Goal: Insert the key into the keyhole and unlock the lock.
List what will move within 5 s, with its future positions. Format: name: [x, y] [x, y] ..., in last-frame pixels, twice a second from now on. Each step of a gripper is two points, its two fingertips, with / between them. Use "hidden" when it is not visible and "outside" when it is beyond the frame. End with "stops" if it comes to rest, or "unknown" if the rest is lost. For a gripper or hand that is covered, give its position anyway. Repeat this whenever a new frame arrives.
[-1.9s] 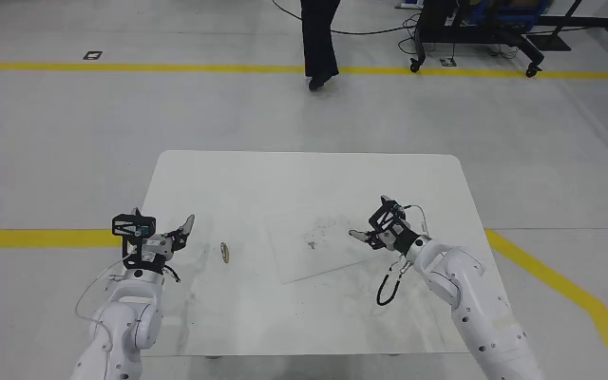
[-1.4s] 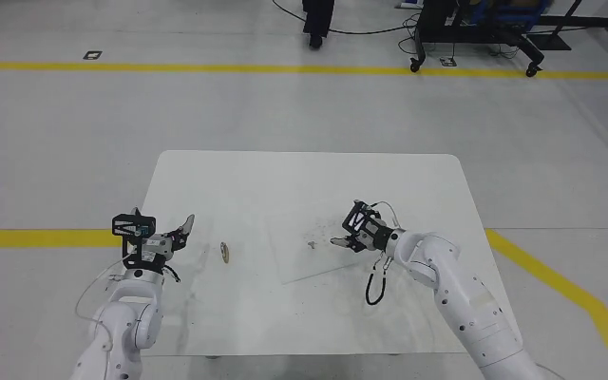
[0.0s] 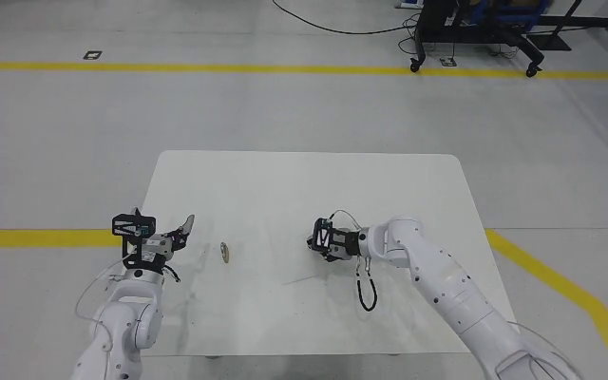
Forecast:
small silver key: [312, 245] [311, 242] [311, 238] [307, 236] [305, 235] [297, 235] [288, 235] [281, 236] [281, 235] [280, 231] [272, 222]
robot's left gripper: [136, 212]/[197, 219] [136, 212]/[197, 219] [163, 195]/[223, 215] [211, 206]/[251, 240] [237, 208]/[249, 242] [253, 217]/[249, 256] [265, 227]/[260, 263] [274, 230]/[272, 242] [279, 232]/[279, 239] [280, 235]/[280, 236] [267, 225]/[267, 225]
robot's right gripper: [308, 245]/[308, 245] [310, 242]/[310, 242] [309, 237]/[309, 237] [305, 232]/[305, 232] [307, 229]/[307, 228] [300, 224]/[300, 224] [291, 227]/[291, 227] [283, 228]/[283, 228] [282, 227]/[282, 227] [282, 226]/[282, 225] [287, 237]/[283, 221]

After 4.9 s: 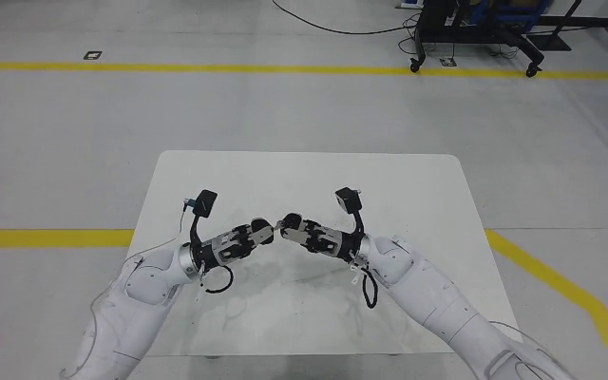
small silver key: [277, 226] [281, 236] [293, 253] [297, 259] [297, 259] [309, 250] [338, 236] [352, 231] stops
robot's left gripper: [273, 229]/[273, 229] [267, 222]/[267, 222] [289, 254]/[289, 255] [293, 261]/[293, 261] [292, 260]/[292, 260] [287, 245]/[293, 267] [279, 239]/[290, 276] [222, 208]/[262, 245] [182, 244]/[236, 267] [204, 244]/[246, 259] [216, 245]/[236, 251]
robot's right gripper: [285, 234]/[281, 223] [294, 242]/[287, 219] [309, 260]/[316, 228] [300, 261]/[305, 245] [297, 261]/[298, 256] [303, 257]/[303, 257] [355, 234]/[355, 233] stops

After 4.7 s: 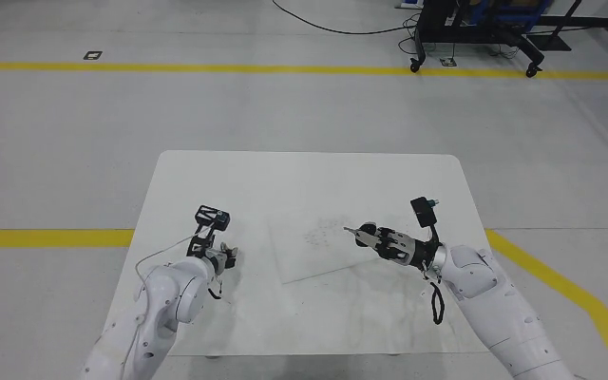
small silver key: [352, 231] [352, 231] [352, 231] [352, 231] [352, 231] [352, 231] [352, 231] [352, 231] [347, 222] [340, 220] [334, 220]
brass padlock: [225, 253] [225, 253] [225, 253] [225, 253] [225, 253] [230, 248] [243, 235] [242, 238] [250, 247] [268, 229] [278, 211]
robot's left gripper: [210, 243]/[241, 252] [223, 248]/[226, 249] [225, 247]/[226, 247] [220, 243]/[236, 249] [227, 245]/[229, 246] [228, 243]/[229, 244] [243, 220]/[243, 220] [245, 228]/[245, 228] [268, 243]/[268, 243] [270, 227]/[270, 226] [286, 206]/[286, 205]
robot's right gripper: [355, 233]/[355, 233] [355, 233]/[355, 233] [355, 233]/[355, 233] [355, 233]/[355, 233] [355, 233]/[355, 233] [355, 233]/[355, 233] [355, 233]/[355, 233] [355, 233]/[355, 233] [350, 227]/[350, 227] [347, 224]/[347, 224] [338, 224]/[338, 223]

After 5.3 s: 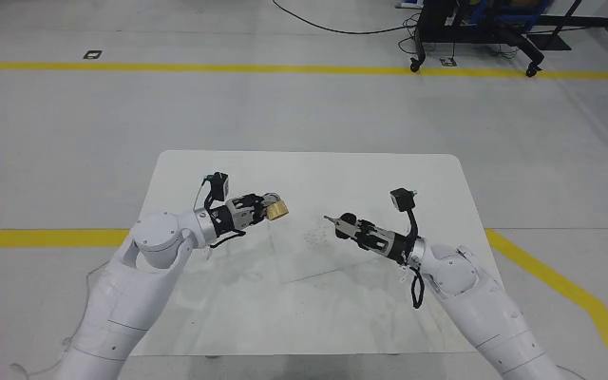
small silver key: [332, 219] [336, 214] [325, 218] [315, 223] [305, 227] [302, 229] [298, 230] [296, 230] [295, 231] stops
brass padlock: [275, 206] [285, 208] [286, 211] [286, 213] [287, 216] [287, 218] stops
robot's left gripper: [279, 199]/[279, 198] [289, 201]/[289, 200] [286, 213]/[286, 213] [287, 215]/[287, 214] [290, 213]/[290, 212] [290, 216]/[290, 216] stops
robot's right gripper: [335, 223]/[335, 223] [339, 216]/[339, 216] [321, 223]/[322, 222] [315, 227]/[316, 226] [312, 230]/[313, 229] [303, 232]/[303, 232] [302, 231]/[302, 230] [300, 231]/[300, 230] [299, 232]/[300, 232] [295, 234]/[295, 234] [294, 232]/[294, 232]

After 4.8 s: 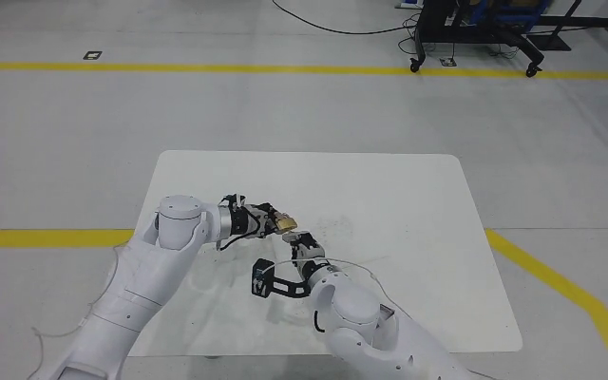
small silver key: [289, 232] [292, 230] [293, 228] [293, 226] [294, 223] [295, 215] [295, 209] [295, 212] stops
brass padlock: [285, 222] [287, 223] [286, 222] [285, 221] [285, 217] [287, 206] [289, 198] stops
robot's left gripper: [290, 219]/[290, 218] [291, 219]/[291, 219] [291, 220]/[291, 219] [291, 220]/[291, 219] [291, 213]/[291, 213] [292, 192]/[292, 192] stops
robot's right gripper: [292, 233]/[292, 233] [295, 233]/[295, 233] [295, 230]/[295, 230] [289, 235]/[292, 221] [288, 258]/[301, 204] [277, 257]/[308, 201] [285, 226]/[305, 203] [289, 218]/[299, 206] [290, 215]/[291, 214] [299, 215]/[299, 214] [284, 233]/[306, 200]

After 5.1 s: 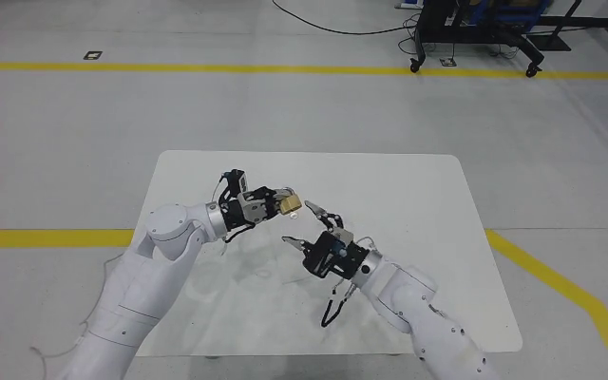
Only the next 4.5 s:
small silver key: [293, 214] [294, 215] [293, 216] [294, 216] [293, 218] [291, 221] [289, 224] [299, 230] [313, 231] [325, 229]
brass padlock: [289, 200] [290, 201] [290, 203] [290, 204] [289, 206] [288, 207] [287, 209] [296, 215] [307, 221] [314, 224]
robot's left gripper: [294, 193]/[294, 193] [295, 195]/[295, 194] [295, 196]/[295, 196] [296, 197]/[296, 196] [298, 197]/[298, 196] [297, 196]/[297, 195] [295, 195]/[295, 194] [301, 199]/[301, 199] [317, 214]/[317, 214] [293, 228]/[322, 219]
robot's right gripper: [283, 238]/[312, 197] [288, 229]/[300, 211] [292, 217]/[294, 214] [290, 216]/[290, 215] [295, 217]/[295, 216] [299, 213]/[300, 211] [337, 232]/[376, 189] [367, 234]/[409, 194] stops

